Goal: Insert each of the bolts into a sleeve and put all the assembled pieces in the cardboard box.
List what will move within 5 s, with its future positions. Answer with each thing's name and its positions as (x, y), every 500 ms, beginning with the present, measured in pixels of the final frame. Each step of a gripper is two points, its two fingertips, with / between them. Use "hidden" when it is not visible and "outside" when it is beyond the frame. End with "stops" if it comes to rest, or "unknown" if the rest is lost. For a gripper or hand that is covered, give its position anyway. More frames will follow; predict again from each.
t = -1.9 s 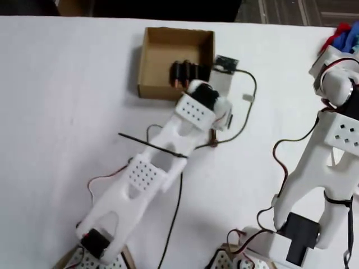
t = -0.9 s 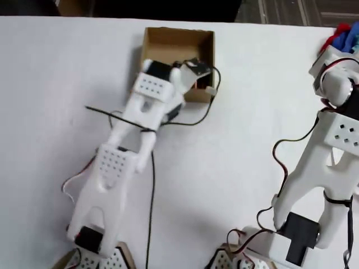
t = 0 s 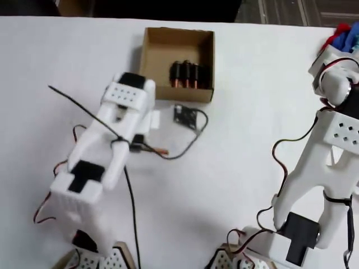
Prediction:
copper-coloured bolt: (150, 149) (144, 140) (144, 140) (144, 140) (144, 140) (144, 141) (142, 148) (141, 150) (141, 147) (141, 147) (140, 142)
black sleeve: (137, 147) (137, 141) (137, 141) (136, 141) (135, 141) (135, 141) (135, 147) (140, 146) (143, 143) (143, 143) (142, 137)
left gripper: (137, 142)/(136, 152) (138, 133)/(141, 152) (136, 137)/(144, 141) (134, 142)/(146, 129) (134, 147)/(150, 127) (135, 151)/(156, 136) (135, 153)/(151, 146) (135, 149)/(149, 151) (136, 145)/(152, 149) (138, 144)/(154, 148) (138, 134)/(152, 138)

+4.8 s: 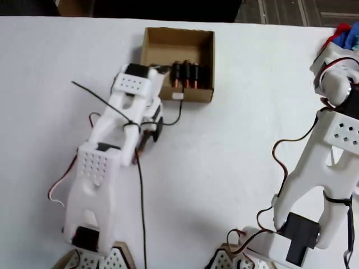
copper-coloured bolt: (141, 146) (138, 136) (134, 125) (132, 119) hidden (148, 66) (158, 62) (159, 56) (162, 52) (168, 52) (163, 50)
black sleeve: (144, 141) (140, 131) (136, 120) (134, 114) hidden (148, 68) (158, 64) (160, 58) (163, 54) (169, 54) (164, 52)
left gripper: (140, 138)/(155, 142) (136, 128)/(149, 131) (132, 118)/(142, 121) (128, 103)/(137, 106) (129, 80)/(140, 83) (142, 65)/(155, 68) (152, 61)/(165, 65) (154, 55)/(166, 57) (157, 50)/(170, 52) (163, 50)/(176, 52) (157, 49)/(171, 51)
right gripper: (320, 81)/(328, 83) (315, 82)/(323, 85) (310, 83)/(318, 86) (282, 79)/(291, 81) (224, 76)/(233, 76) (191, 77)/(201, 76) (185, 74)/(197, 72) (183, 77)/(196, 76) (180, 80)/(194, 80) (176, 83)/(190, 82) (176, 83)/(189, 82)

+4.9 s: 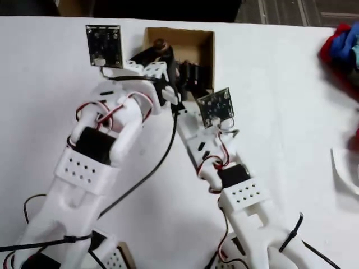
copper-coloured bolt: (161, 48) (172, 58) (178, 69) (182, 82) (186, 86) (179, 73) (172, 61) (166, 53) (167, 61) (167, 64) (161, 69)
black sleeve: (162, 50) (172, 61) (178, 71) (182, 84) (187, 90) hidden hidden hidden hidden hidden hidden
left gripper: (155, 47)/(169, 49) (165, 57)/(179, 60) (173, 68)/(185, 71) (173, 76)/(189, 78) (159, 63)/(189, 61) (143, 78)/(164, 75) (126, 92)/(139, 90) (113, 103)/(119, 102) stops
right gripper: (176, 83)/(189, 82) (176, 83)/(189, 82) (176, 83)/(189, 82) (177, 84)/(190, 82) (179, 83)/(191, 81) (173, 73)/(184, 71) (167, 63)/(178, 61) (162, 56)/(172, 54) (162, 64)/(173, 61) (162, 66)/(174, 63) (179, 64)/(192, 62)

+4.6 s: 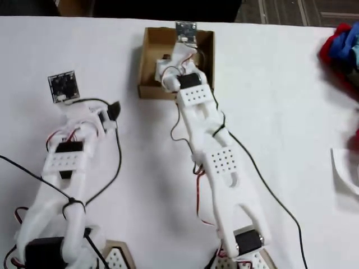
copper-coloured bolt: (167, 64) (159, 70) (152, 76) stops
left gripper: (113, 103)/(119, 102) (113, 102)/(119, 101) (113, 101)/(118, 101) (96, 145)/(102, 144) (110, 175)/(115, 174) (119, 183)/(124, 182) (127, 188)/(132, 188) stops
right gripper: (162, 66)/(174, 63) (183, 64)/(197, 62) (205, 62)/(219, 61) (236, 85)/(248, 85) (238, 173)/(246, 175) (235, 185)/(242, 187) (232, 195)/(239, 197) stops

